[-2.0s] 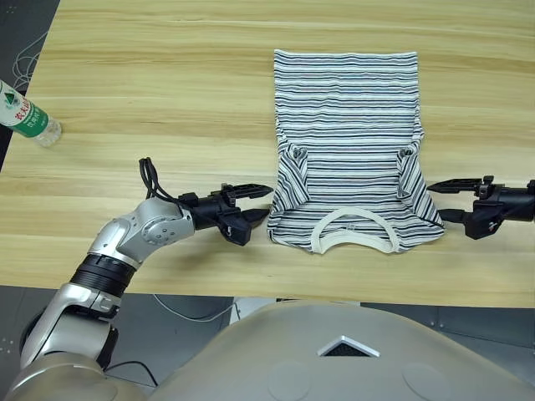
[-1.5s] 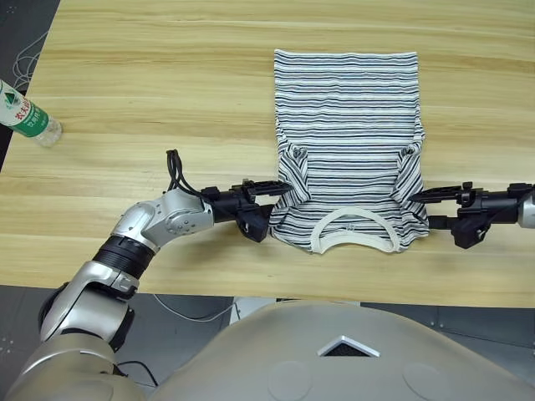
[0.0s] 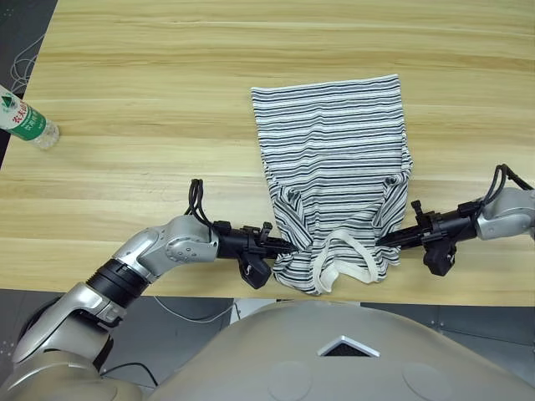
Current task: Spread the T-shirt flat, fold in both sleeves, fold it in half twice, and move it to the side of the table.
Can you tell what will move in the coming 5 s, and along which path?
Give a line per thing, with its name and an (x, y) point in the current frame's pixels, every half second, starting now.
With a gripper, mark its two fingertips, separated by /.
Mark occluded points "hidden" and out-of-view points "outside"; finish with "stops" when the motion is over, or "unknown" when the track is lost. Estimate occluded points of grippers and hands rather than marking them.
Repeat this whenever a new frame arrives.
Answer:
black and white striped T-shirt: (332, 180) (333, 170) (336, 119) (336, 106) (335, 94) (330, 89) (326, 85) (330, 97) (339, 128) (349, 159) (354, 177)
left gripper: (298, 248)/(297, 251) (294, 232)/(293, 236) (279, 141)/(280, 148) (280, 108)/(282, 114) (279, 76)/(281, 80) (267, 52)/(275, 58) (258, 46)/(273, 55) (261, 46)/(276, 56) (278, 47)/(294, 58) (294, 49)/(311, 59) (304, 53)/(322, 62)
right gripper: (374, 242)/(377, 245) (375, 209)/(377, 212) (382, 143)/(384, 148) (380, 104)/(380, 109) (378, 73)/(378, 77) (389, 64)/(384, 75) (379, 65)/(367, 89) (350, 97)/(338, 124) (358, 128)/(351, 156) (367, 159)/(363, 187) (374, 172)/(373, 199)

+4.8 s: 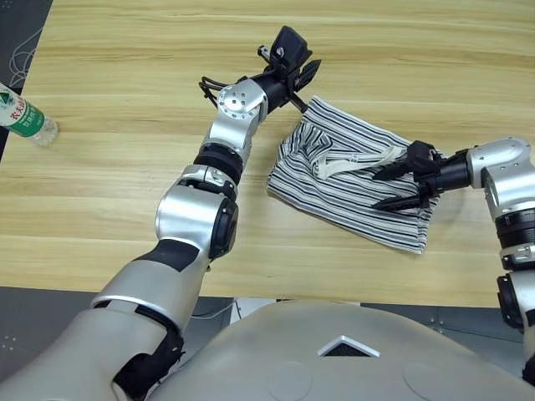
black and white striped T-shirt: (354, 177) (354, 177) (354, 177) (354, 176) (355, 176) (364, 173) (378, 166) (387, 160) stops
left gripper: (303, 50)/(322, 59) (306, 58)/(322, 67) (308, 65)/(322, 74) (311, 73)/(322, 82) (310, 71)/(322, 79) (307, 72)/(319, 81) (300, 72)/(313, 81) (295, 72)/(309, 81) (294, 73)/(307, 82) (299, 80)/(311, 89) (325, 132)/(331, 143)
right gripper: (372, 178)/(371, 206) (378, 163)/(375, 188) (383, 148)/(380, 170) (389, 133)/(384, 152) (400, 134)/(395, 143) (418, 134)/(412, 141) (430, 129)/(425, 136) (437, 122)/(431, 130) (436, 111)/(429, 120) (426, 98)/(420, 107) (378, 127)/(374, 136)

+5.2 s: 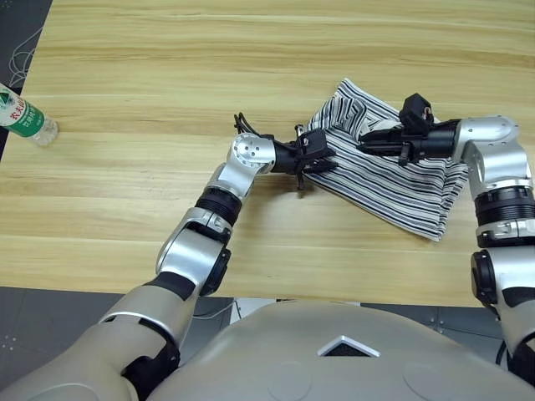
black and white striped T-shirt: (387, 160) (387, 159) (387, 158) (389, 156) (377, 152) (321, 141) (280, 136) (261, 143) (243, 149) (239, 151) (239, 152)
left gripper: (336, 153)/(339, 165) (338, 149)/(341, 162) (340, 150)/(343, 162) (342, 151)/(345, 163) (332, 148)/(334, 159) (272, 129)/(275, 141) (241, 115)/(243, 127) (251, 109)/(253, 122) (261, 103)/(263, 116) (267, 107)/(269, 120) (272, 114)/(274, 127)
right gripper: (359, 138)/(355, 147) (343, 144)/(339, 152) (352, 124)/(348, 131) (369, 102)/(363, 110) (367, 80)/(359, 88) (386, 87)/(379, 97) (387, 107)/(382, 119) (363, 146)/(362, 160) (339, 184)/(342, 201) (312, 190)/(317, 208) (284, 188)/(290, 206)

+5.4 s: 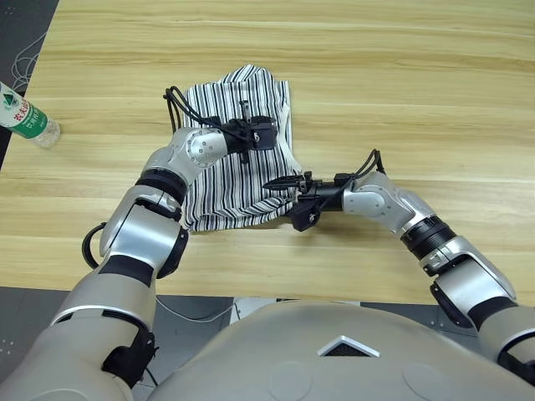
black and white striped T-shirt: (239, 153) (248, 161) (257, 170) (265, 196) (275, 202) (288, 192) (297, 184) (293, 182) (291, 176) (293, 169) (291, 165)
left gripper: (276, 119)/(278, 132) (289, 124)/(290, 137) (302, 129)/(302, 143) (271, 142)/(274, 155) (263, 156)/(266, 168) (270, 169)/(273, 181) (275, 178)/(277, 190) (270, 173)/(273, 185) (271, 154)/(275, 165) (280, 129)/(286, 138) (283, 119)/(289, 129)
right gripper: (262, 186)/(269, 205) (268, 209)/(273, 221) (274, 232)/(278, 236) (296, 250)/(299, 254) (306, 229)/(308, 233) (308, 182)/(308, 186) (308, 144)/(307, 149) (303, 137)/(301, 149) (301, 109)/(298, 127) (309, 112)/(307, 131) (315, 167)/(316, 184)

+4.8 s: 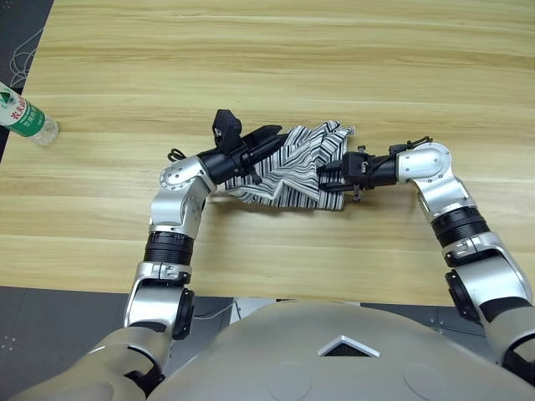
black and white striped T-shirt: (292, 167) (291, 162) (289, 157) (283, 152) (283, 152) (324, 133) (401, 103) (439, 102) (460, 102) stops
left gripper: (283, 126)/(289, 134) (283, 108)/(290, 123) (289, 110)/(296, 128) (317, 177)/(322, 189) (323, 186)/(327, 198) (325, 188)/(329, 200) (305, 170)/(312, 181) (262, 132)/(272, 140) (227, 118)/(239, 124) (222, 136)/(235, 141) (237, 144)/(248, 149)
right gripper: (317, 170)/(318, 186) (312, 164)/(313, 181) (300, 147)/(300, 164) (276, 93)/(270, 107) (283, 103)/(276, 116) (320, 115)/(313, 127) (399, 64)/(385, 72) (417, 48)/(401, 52) (432, 72)/(415, 75) (451, 140)/(432, 141) (471, 164)/(451, 163)

